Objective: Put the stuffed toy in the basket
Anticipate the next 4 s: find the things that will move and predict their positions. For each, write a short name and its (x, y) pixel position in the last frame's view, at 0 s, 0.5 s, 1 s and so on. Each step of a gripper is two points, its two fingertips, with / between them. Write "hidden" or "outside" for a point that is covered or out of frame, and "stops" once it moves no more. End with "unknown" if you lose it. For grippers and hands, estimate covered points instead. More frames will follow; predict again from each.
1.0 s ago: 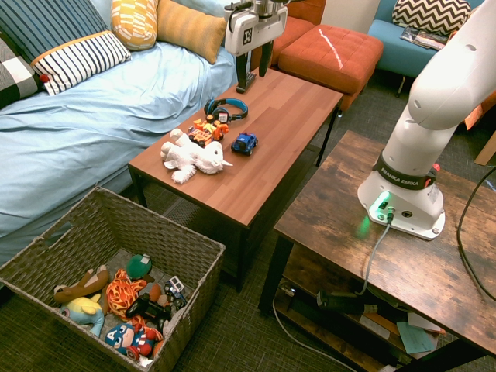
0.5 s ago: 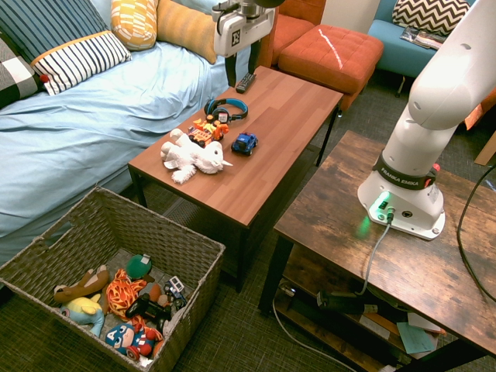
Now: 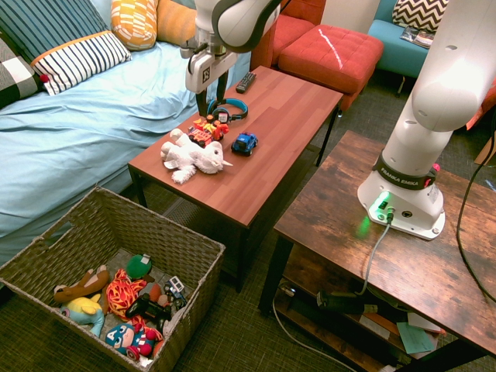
white stuffed unicorn: (192, 156) (192, 156) (192, 156) (193, 156) (193, 154) (188, 146) (148, 151) (121, 172) (112, 197)
gripper: (218, 104)/(203, 118) (207, 133)/(194, 148) (207, 146)/(194, 161) (208, 151)/(196, 166) (207, 152)/(199, 161) (199, 145)/(196, 148) (160, 141)/(158, 144) (124, 185)/(122, 189) (127, 190)/(125, 194)

